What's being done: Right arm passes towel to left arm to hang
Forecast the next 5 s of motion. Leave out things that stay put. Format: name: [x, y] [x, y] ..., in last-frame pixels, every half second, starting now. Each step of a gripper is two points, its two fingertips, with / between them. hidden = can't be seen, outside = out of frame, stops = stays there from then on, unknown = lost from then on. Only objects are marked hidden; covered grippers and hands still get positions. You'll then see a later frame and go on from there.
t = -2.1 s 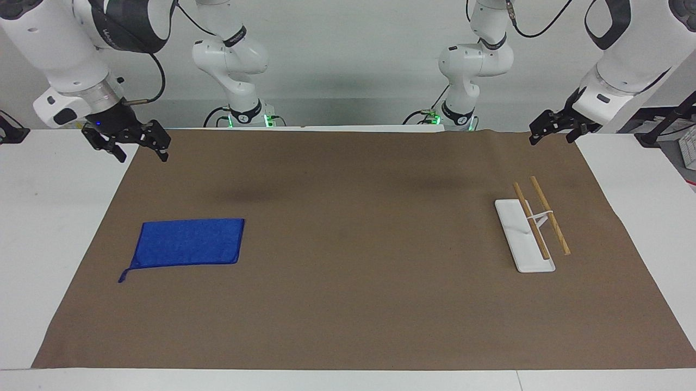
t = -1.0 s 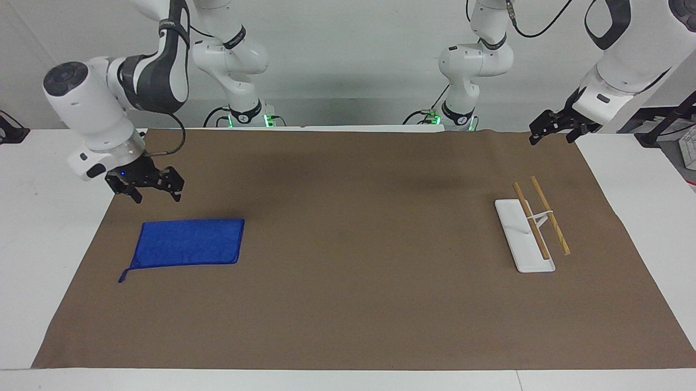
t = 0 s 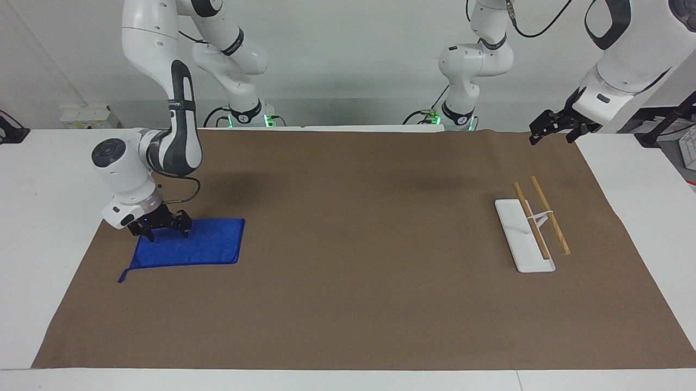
blue towel: [188, 242] [188, 242] [187, 242] [189, 241] [206, 239] [264, 214] [359, 183] [411, 166] [433, 163] stops
robot's left gripper: [534, 142]/[568, 139] [534, 142]/[568, 139] [534, 142]/[568, 139] [534, 142]/[568, 139] [538, 147]/[570, 139] [526, 177]/[533, 157] [475, 186]/[471, 161] [463, 182]/[452, 156] [461, 181]/[450, 156] [453, 172]/[452, 170] [453, 171]/[453, 171]
robot's right gripper: [154, 240]/[185, 237] [158, 241]/[185, 238] [162, 242]/[183, 239] [174, 242]/[175, 242] [191, 230]/[193, 230] [259, 203]/[260, 203] [349, 165]/[350, 166] [411, 149]/[411, 150] [425, 150]/[425, 150] stops

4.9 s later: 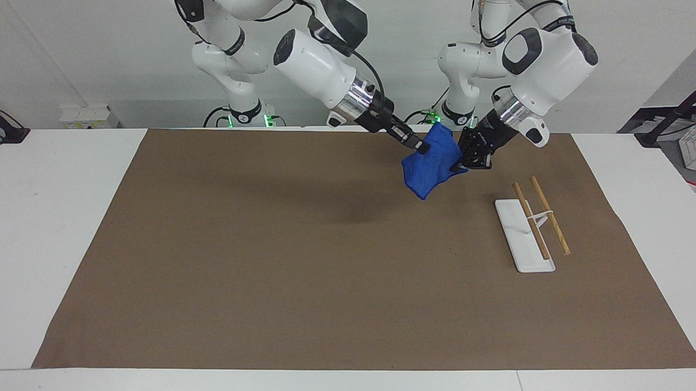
blue towel: [432, 162] [441, 174] [456, 196] [476, 198] [486, 196] [500, 204] [508, 203] [530, 214] [545, 217] [555, 217] [552, 218]
robot's left gripper: [453, 171]/[453, 171] [457, 174]/[457, 174] [467, 179]/[467, 179] [486, 184]/[486, 183] [509, 185]/[509, 185] [516, 189]/[516, 189] [528, 193]/[527, 193] [556, 201]/[556, 201] [585, 200]/[585, 200] [602, 199]/[602, 199] [598, 204]/[598, 203]
robot's right gripper: [425, 150]/[425, 150] [423, 147]/[428, 152] [403, 147]/[424, 157] [319, 177]/[351, 180] [223, 181]/[258, 185] [136, 167]/[174, 169] [150, 169]/[187, 172] [145, 164]/[182, 167] stops

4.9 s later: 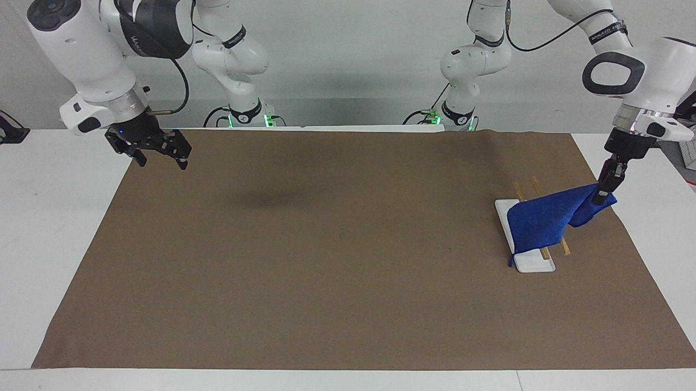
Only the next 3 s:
blue towel: [552, 218] [549, 218] [547, 219] [539, 223] stops
robot's left gripper: [599, 202]/[599, 202] [595, 204]/[595, 203] [598, 203]/[599, 200] [612, 197]/[618, 186] [609, 168]/[629, 157] [549, 131]/[581, 126] [539, 133]/[574, 130]

